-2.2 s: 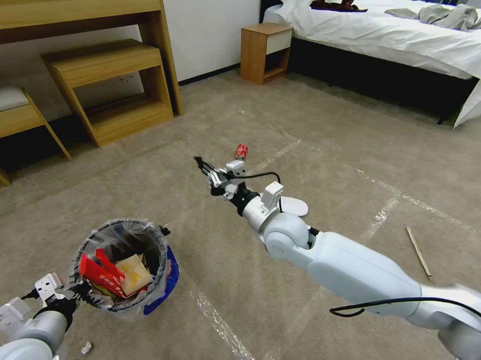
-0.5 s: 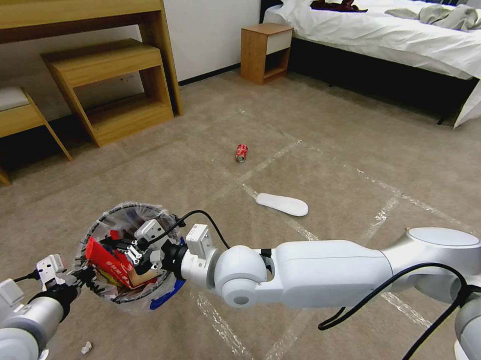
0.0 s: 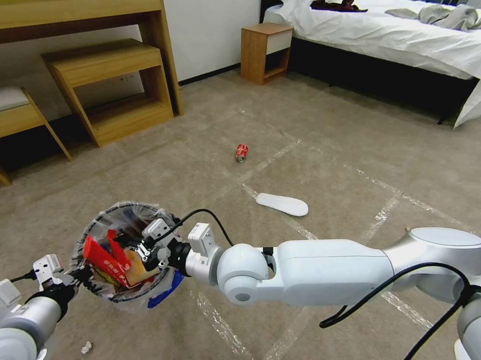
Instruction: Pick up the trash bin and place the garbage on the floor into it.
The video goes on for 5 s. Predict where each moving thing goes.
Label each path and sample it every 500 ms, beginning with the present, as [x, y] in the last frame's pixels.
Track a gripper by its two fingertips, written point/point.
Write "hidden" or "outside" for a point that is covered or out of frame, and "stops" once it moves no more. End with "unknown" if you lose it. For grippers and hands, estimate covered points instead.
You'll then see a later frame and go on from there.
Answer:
blue trash bin with plastic liner: [127, 256] [127, 256] [127, 256] [127, 257] [127, 258] [123, 257] [116, 257] [109, 256] [106, 255] stops
small black wrapper: [123, 240] [125, 241] hidden hidden [144, 264] [141, 262] [135, 262] [128, 262] [127, 263] [129, 266] [132, 273]
white slipper: [283, 205] [283, 205] [283, 205] [283, 205] [283, 205] [283, 205] [283, 205] [283, 205] [283, 205] [284, 210] [289, 229]
robot's left gripper: [97, 257]/[97, 256] [97, 256]/[97, 256] [96, 257]/[97, 257] [96, 258]/[96, 258] [95, 258]/[95, 258] [91, 258]/[91, 258] [76, 258]/[76, 258] [68, 259]/[68, 259] stops
robot's right gripper: [125, 241]/[125, 241] [131, 240]/[123, 247] [141, 234]/[116, 258] [145, 232]/[112, 263] [125, 181]/[85, 205] [144, 101]/[100, 112] [306, 57]/[274, 54] [409, 124]/[364, 124] [411, 178]/[361, 176] [399, 189]/[351, 187] [396, 188]/[349, 186]

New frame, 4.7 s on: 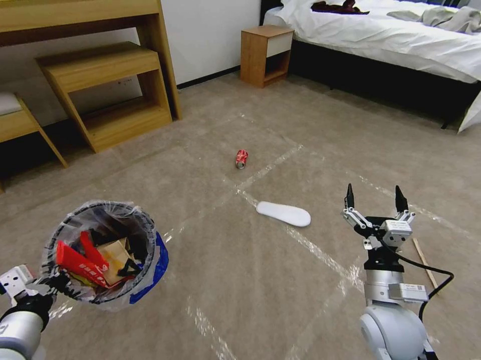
blue trash bin with plastic liner: [105, 255] [104, 256] [104, 257] [104, 259] [104, 261] [102, 266] [101, 272] stops
small black wrapper: [129, 268] [133, 275] [132, 277] [131, 280] [129, 282] hidden hidden hidden hidden hidden hidden
white slipper: [285, 214] [292, 239] stops
robot's left gripper: [68, 260]/[68, 260] [68, 262]/[68, 261] [68, 263]/[69, 262] [70, 264]/[70, 264] [69, 268]/[69, 268] [65, 277]/[65, 277] [63, 282]/[64, 282] [63, 282]/[64, 282] [65, 283]/[66, 282] stops
robot's right gripper: [398, 189]/[351, 186] [394, 188]/[347, 186] [385, 194]/[345, 187] [377, 237]/[349, 218] [360, 279]/[337, 256] [326, 285]/[310, 261] [306, 273]/[292, 251] [303, 270]/[291, 249] [305, 265]/[293, 245] [300, 263]/[288, 243] [297, 257]/[285, 239]

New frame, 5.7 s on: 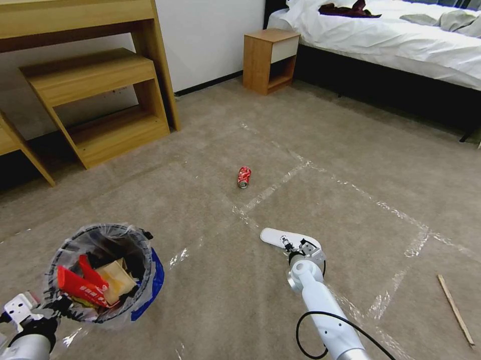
blue trash bin with plastic liner: [104, 276] [105, 277] [105, 278] [105, 279] [104, 279] [103, 277] [107, 269] [114, 262] [124, 258] [125, 256] [125, 254]
white slipper: [292, 242] [291, 240] [291, 237] [290, 235] [291, 231] [300, 219] [303, 167] [248, 118] [186, 126] [155, 161] [143, 187]
robot's left gripper: [68, 285]/[68, 284] [70, 286]/[70, 286] [69, 287]/[70, 287] [68, 289]/[68, 289] [66, 289]/[66, 289] [67, 287]/[67, 287] [69, 278]/[69, 277] [81, 264]/[81, 264] [90, 260]/[90, 260] [95, 256]/[96, 255] [94, 254]/[95, 253]
robot's right gripper: [295, 253]/[284, 236] [293, 247]/[286, 236] [291, 247]/[287, 241] [286, 239]/[286, 239] [285, 237]/[285, 237] [293, 227]/[293, 227] [299, 183]/[299, 183] [242, 131]/[242, 131] [187, 148]/[187, 149] [157, 186]/[157, 186] [155, 213]/[155, 213]

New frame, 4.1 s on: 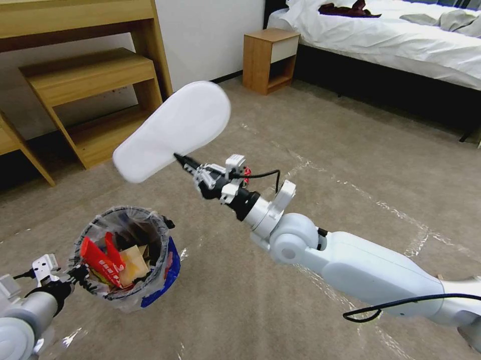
blue trash bin with plastic liner: [125, 258] [125, 256] [125, 254] [124, 252] [123, 250] [122, 249] [121, 249] [120, 247] stops
white slipper: [174, 130] [151, 169] [144, 189] [128, 201] [112, 209] [112, 211] [113, 212] [118, 211] [120, 219] [123, 225] [125, 238]
robot's left gripper: [93, 259]/[93, 259] [95, 255]/[95, 255] [94, 253]/[95, 253] [92, 252]/[92, 252] [91, 250]/[91, 249] stops
robot's right gripper: [180, 154]/[179, 154] [154, 194]/[154, 194] [158, 214]/[158, 214] [147, 219]/[147, 219] [126, 234]/[126, 234] [122, 238]/[122, 238] [128, 235]/[128, 235] [139, 229]/[138, 229] [140, 236]/[140, 236] [142, 243]/[142, 243] [139, 238]/[137, 248]

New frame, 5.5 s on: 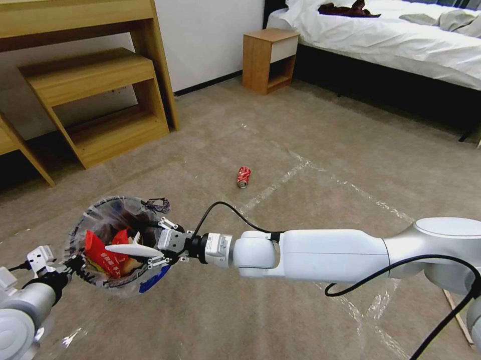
blue trash bin with plastic liner: [119, 245] [119, 246] [122, 251] [124, 255] [127, 259] [129, 262] [133, 261] stops
white slipper: [134, 250] [134, 247] [134, 247] [134, 247] [134, 246] [134, 244] [130, 237] [135, 237] [135, 238] [138, 241] [167, 245]
robot's left gripper: [89, 248]/[89, 248] [89, 248]/[89, 248] [89, 249]/[89, 249] [92, 256]/[92, 256] [98, 263]/[98, 262] [99, 263]/[99, 263] stops
robot's right gripper: [143, 224]/[132, 257] [145, 215]/[132, 256] [141, 218]/[126, 261] [137, 212]/[121, 256] [143, 201]/[126, 244] [140, 195]/[122, 238] [135, 189]/[116, 231] [142, 181]/[120, 223] [139, 181]/[115, 222] [139, 179]/[115, 220] [139, 168]/[113, 209]

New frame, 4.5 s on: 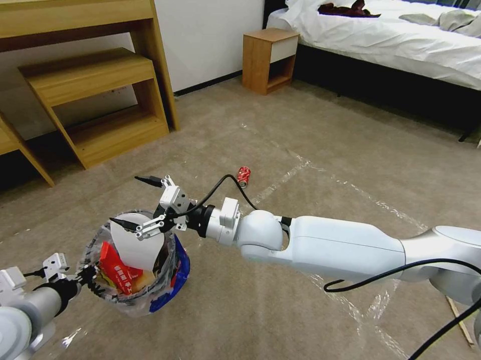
white slipper: [138, 241] [167, 245] [170, 250] [171, 252] [165, 255] [160, 257] [159, 256] [156, 255] stops
robot's right gripper: [139, 179]/[115, 220] [139, 168]/[113, 209] [140, 157]/[111, 197] [138, 154]/[109, 194] [139, 150]/[110, 190] [151, 129]/[120, 165] [222, 92]/[190, 114] [358, 86]/[324, 84] [411, 147]/[366, 149] [387, 180]/[344, 181] [377, 182]/[336, 183]

